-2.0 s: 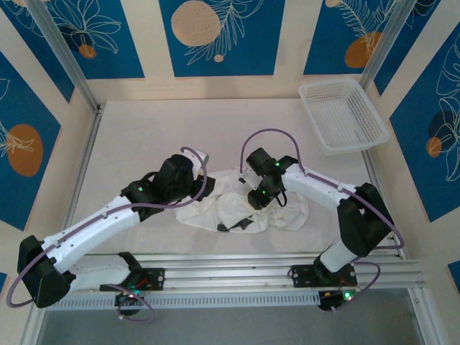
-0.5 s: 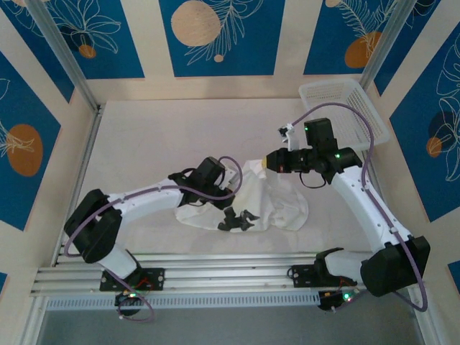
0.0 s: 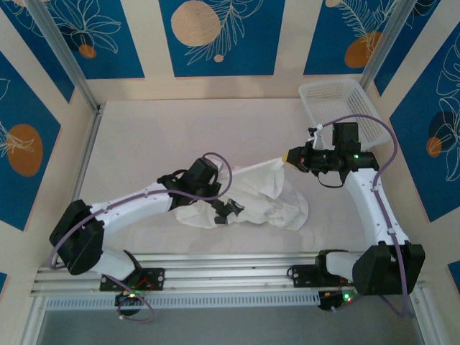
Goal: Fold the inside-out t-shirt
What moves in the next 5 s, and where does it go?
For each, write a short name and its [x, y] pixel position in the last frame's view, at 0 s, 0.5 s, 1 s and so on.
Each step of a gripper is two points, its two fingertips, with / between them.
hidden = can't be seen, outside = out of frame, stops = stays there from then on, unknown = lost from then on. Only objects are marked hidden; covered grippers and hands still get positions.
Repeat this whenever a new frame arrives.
white t-shirt: [243, 196] [243, 196] [242, 189] [244, 178] [251, 155] [234, 168] [242, 183] [246, 191] [246, 191] [243, 181] [236, 156]
robot's left gripper: [212, 186]/[212, 186] [225, 183]/[236, 191] [291, 216]/[300, 229] [299, 219]/[300, 221] [217, 155]/[217, 155] [156, 139]/[156, 139] [160, 181]/[167, 179] [181, 185]/[191, 184] [186, 171]/[196, 175] [172, 171]/[175, 172] [164, 153]/[164, 153]
robot's right gripper: [284, 158]/[284, 158] [276, 168]/[276, 168] [291, 125]/[291, 126] [298, 117]/[298, 118] [342, 105]/[342, 105] [344, 88]/[344, 88] [324, 149]/[324, 150] [303, 163]/[303, 164] [302, 164]/[302, 164] [306, 163]/[306, 164] [318, 151]/[319, 151]

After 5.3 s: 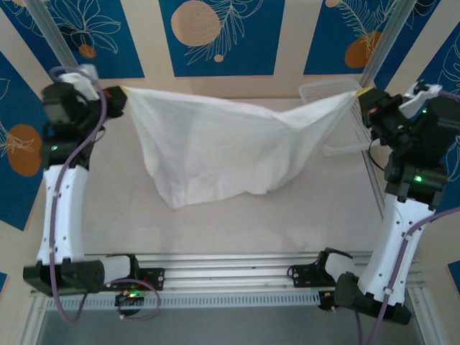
white t-shirt: [231, 142] [242, 153] [243, 180] [243, 183] [243, 183] [243, 183] [244, 180] [233, 142] [218, 103] [232, 133] [236, 157]
robot's left gripper: [125, 90]/[125, 90] [138, 129]/[138, 129] [155, 177]/[155, 177] [157, 183]/[161, 179] [155, 187]/[159, 183] [161, 184]/[163, 183] [163, 185]/[163, 185] [120, 80]/[120, 80] [51, 64]/[51, 64] [58, 72]/[58, 72] [125, 96]/[127, 95]
robot's right gripper: [359, 92]/[359, 92] [343, 121]/[343, 121] [325, 155]/[325, 156] [313, 160]/[313, 161] [312, 159]/[312, 159] [311, 158]/[312, 159] [311, 158]/[312, 158] [346, 80]/[346, 80] [410, 31]/[410, 32] [420, 23]/[420, 24] [298, 33]/[299, 35]

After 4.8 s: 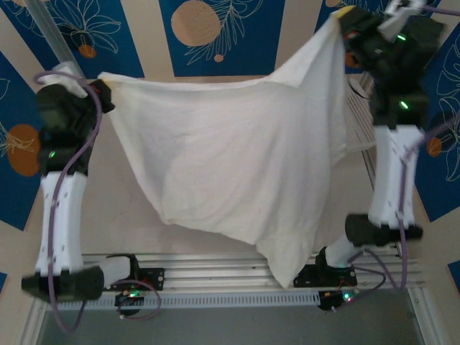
white t-shirt: [240, 151] [238, 171] [239, 178] [239, 178] [231, 172] stops
robot's left gripper: [103, 82]/[103, 82] [131, 100]/[144, 91] [186, 136]/[191, 135] [172, 178]/[172, 178] [162, 155]/[162, 155] [162, 142]/[171, 138] [156, 185]/[167, 182] [154, 186]/[166, 183] [154, 188]/[166, 185] stops
robot's right gripper: [342, 11]/[342, 11] [283, 58]/[289, 78] [288, 93]/[301, 108] [295, 183]/[296, 184] [281, 179]/[281, 179] [297, 183]/[299, 187] [275, 253]/[286, 261] [271, 252]/[275, 255] [268, 235]/[269, 236] [269, 221]/[270, 222] [272, 249]/[278, 253]

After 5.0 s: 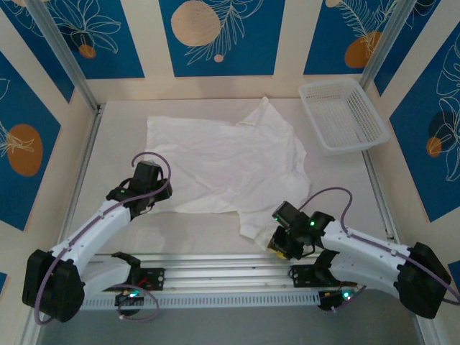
white t-shirt: [230, 169] [230, 169] [230, 169] [230, 169] [230, 168] [230, 166] [230, 158] [229, 154] stops
robot's left gripper: [153, 190]/[165, 187] [153, 190]/[165, 187] [152, 192]/[164, 188] [150, 194]/[162, 189] [150, 205]/[158, 203] [152, 206]/[152, 206] [134, 169]/[134, 169] [141, 160]/[147, 158] [148, 170]/[158, 169] [154, 177]/[162, 177] [149, 178]/[149, 178]
robot's right gripper: [272, 249]/[278, 252] [268, 247]/[275, 251] [265, 239]/[272, 244] [262, 238]/[269, 243] [269, 224]/[269, 225] [274, 223]/[275, 224] [309, 175]/[309, 176] [300, 162]/[301, 163] [294, 157]/[294, 157] [292, 157]/[293, 158] [305, 156]/[305, 156]

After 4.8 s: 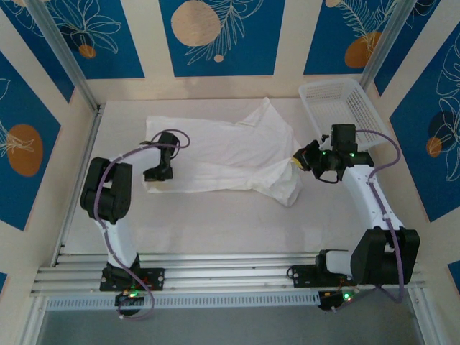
white t-shirt: [229, 155] [231, 150] [233, 152] [233, 152] [235, 151] [244, 146] [241, 137] [236, 120] [231, 119] [225, 117] [219, 115]
robot's left gripper: [154, 178]/[156, 178] [141, 175]/[141, 175] [146, 180]/[154, 177] [155, 185]/[163, 182] [151, 176]/[151, 176] [149, 141]/[149, 141] [152, 137]/[152, 137] [74, 66]/[74, 66] [51, 56]/[51, 56] [90, 31]/[90, 31] [94, 49]/[94, 49]
robot's right gripper: [294, 157]/[294, 158] [314, 155]/[314, 156] [313, 156]/[313, 156] [311, 156]/[311, 156] [311, 156]/[311, 156] [327, 139]/[327, 139] [317, 130]/[317, 130] [385, 51]/[385, 52] [427, 12]/[427, 12] outside outside

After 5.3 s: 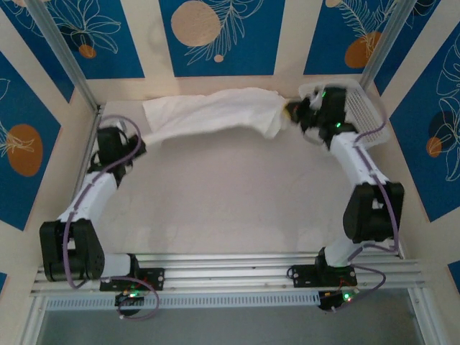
white t-shirt: [216, 114] [214, 135] [224, 156] [224, 157] [224, 158] [221, 159] [214, 166] stops
robot's left gripper: [140, 140]/[140, 140] [146, 170]/[146, 170] [128, 199]/[133, 193] [145, 175]/[151, 171] [160, 176]/[163, 175] [146, 174]/[146, 174] [133, 180]/[134, 178] [129, 174]/[135, 167] [125, 194]/[133, 187] [120, 202]/[130, 192] [125, 227]/[137, 213]
robot's right gripper: [284, 105]/[284, 106] [284, 149]/[284, 150] [291, 222]/[292, 228] [293, 177]/[299, 185] [298, 174]/[300, 177] [286, 194]/[287, 194] [277, 215]/[277, 216] [296, 192]/[300, 199] [285, 205]/[290, 211] [286, 207]/[287, 207] [291, 198]/[291, 198]

